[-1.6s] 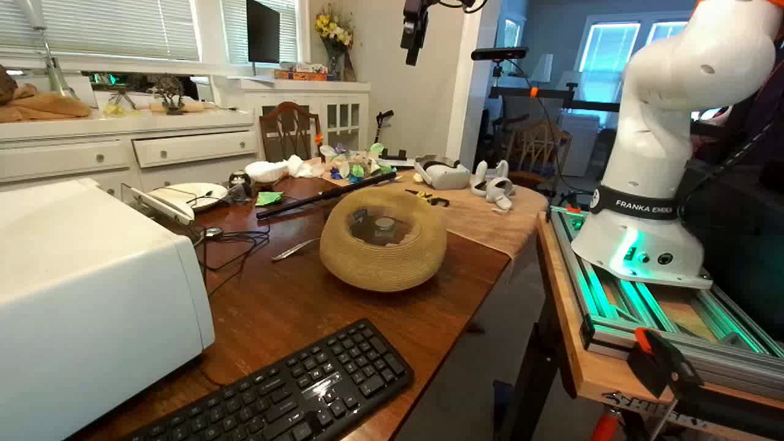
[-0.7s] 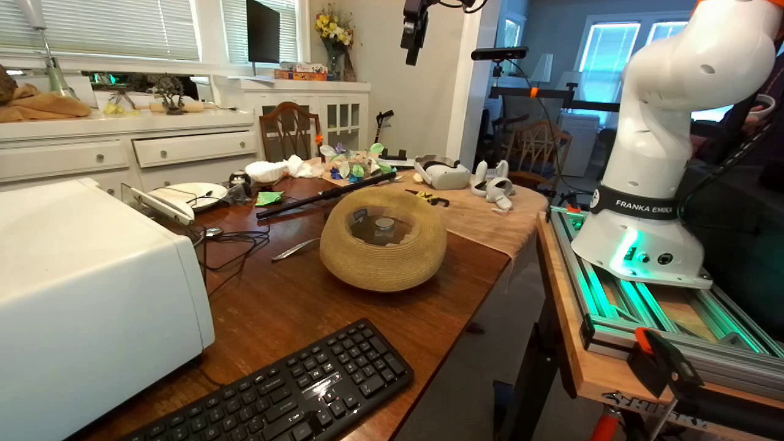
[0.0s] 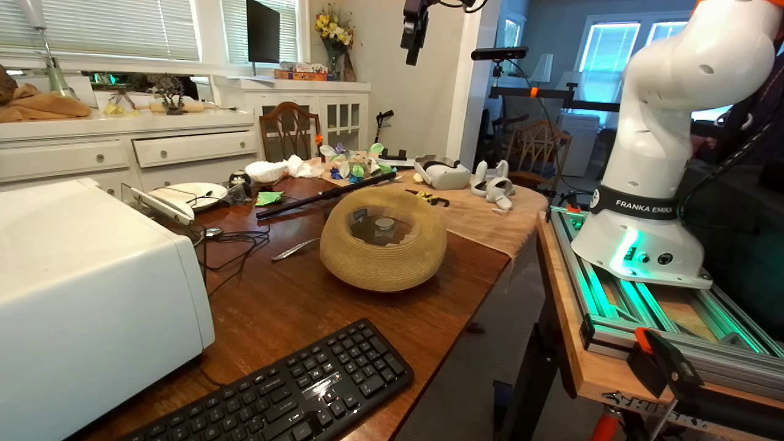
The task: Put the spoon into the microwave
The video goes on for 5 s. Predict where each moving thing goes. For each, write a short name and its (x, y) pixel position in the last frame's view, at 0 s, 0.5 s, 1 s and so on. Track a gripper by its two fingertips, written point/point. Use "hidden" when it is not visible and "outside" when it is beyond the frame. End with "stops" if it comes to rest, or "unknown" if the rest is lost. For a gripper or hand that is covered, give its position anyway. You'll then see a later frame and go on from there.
gripper: (411, 65)/(407, 51) (417, 92)/(405, 81) (426, 135)/(408, 126) (422, 147)/(402, 139) (410, 155)/(390, 148) (372, 183)/(350, 178) (369, 201)/(345, 198) (370, 201)/(346, 198) (367, 210)/(343, 207) (359, 220)/(335, 218) (348, 232)/(326, 229)

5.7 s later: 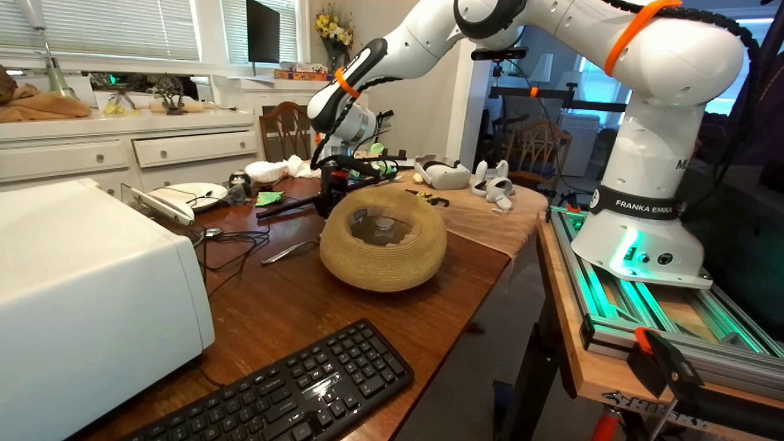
gripper: (336, 235)/(333, 235) (335, 224)/(332, 223) (333, 180)/(331, 179) (328, 178)/(323, 176) (345, 211)/(329, 212) (338, 223)/(318, 228) (333, 227)/(313, 234) (336, 221)/(316, 228) (336, 223)/(320, 227) (333, 223)/(318, 222) (330, 225)/(316, 220)

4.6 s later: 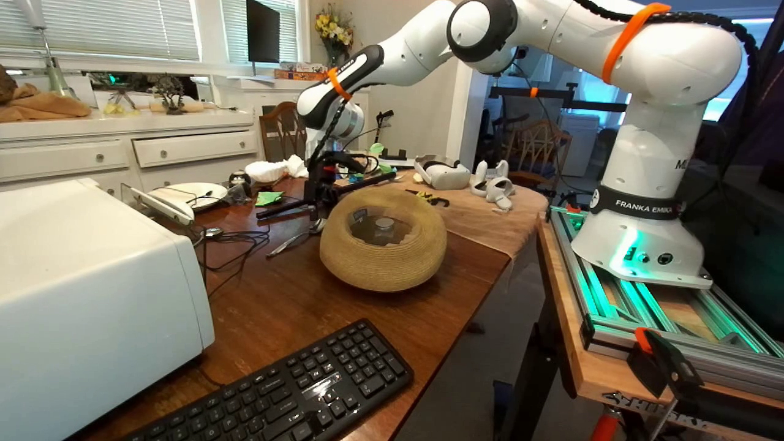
metal spoon: (299, 239) (299, 239) (299, 239) (297, 239) (292, 241) (281, 247) (279, 243) (281, 224) (277, 196) (263, 167) (240, 144)
gripper: (331, 224)/(317, 222) (330, 224)/(315, 220) (327, 226)/(313, 221) (324, 227)/(311, 222) (319, 231)/(309, 226) (313, 235)/(311, 234) (310, 232)/(309, 231) (317, 214)/(316, 213) (314, 196)/(314, 195) (301, 162)/(300, 160) (276, 118)/(275, 117)

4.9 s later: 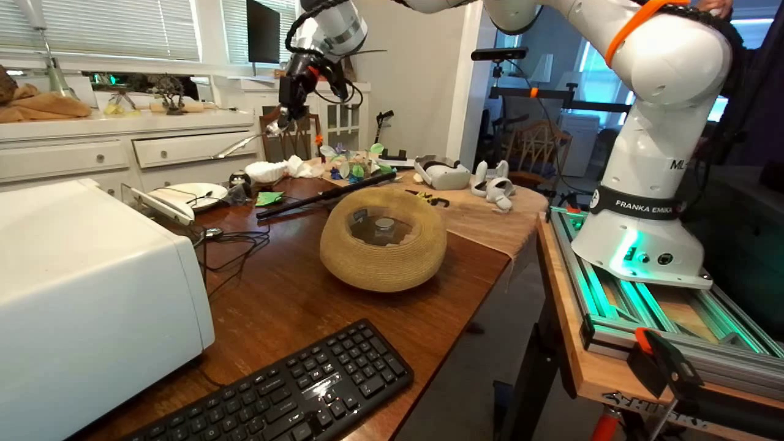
metal spoon: (249, 141) (216, 151) (202, 165) (215, 185) (235, 208) (249, 220) (244, 215) (245, 221) (247, 227) (249, 232) (243, 235)
glass oven door with white handle: (164, 238) (164, 238) (173, 242) (195, 252) (215, 267) (220, 277) stops
gripper: (285, 130)/(284, 128) (246, 111)/(245, 109) (230, 140)/(229, 139) (232, 150)/(230, 150) (265, 175)/(263, 176) (279, 187)/(278, 188) (275, 184)/(273, 184) (275, 198)/(274, 197) (285, 215)/(285, 214) (278, 213)/(279, 211) (263, 215)/(263, 214)

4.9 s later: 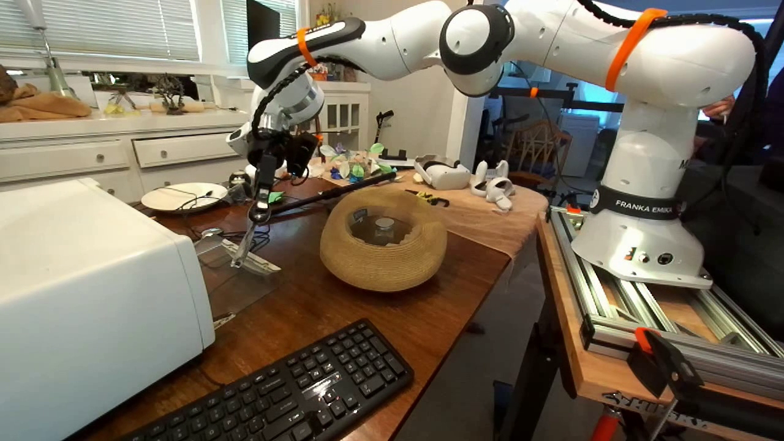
metal spoon: (250, 235) (224, 235) (198, 235) (169, 238) (151, 238) (152, 239) hidden hidden hidden hidden hidden
gripper: (264, 214)/(264, 212) (255, 215)/(255, 214) (222, 212)/(222, 210) (190, 218)/(189, 217) (170, 223)/(170, 221) (162, 242)/(162, 240) (164, 256)/(164, 255) (165, 268)/(165, 266) (165, 275)/(164, 269) (170, 270)/(165, 252) (201, 226)/(190, 204)

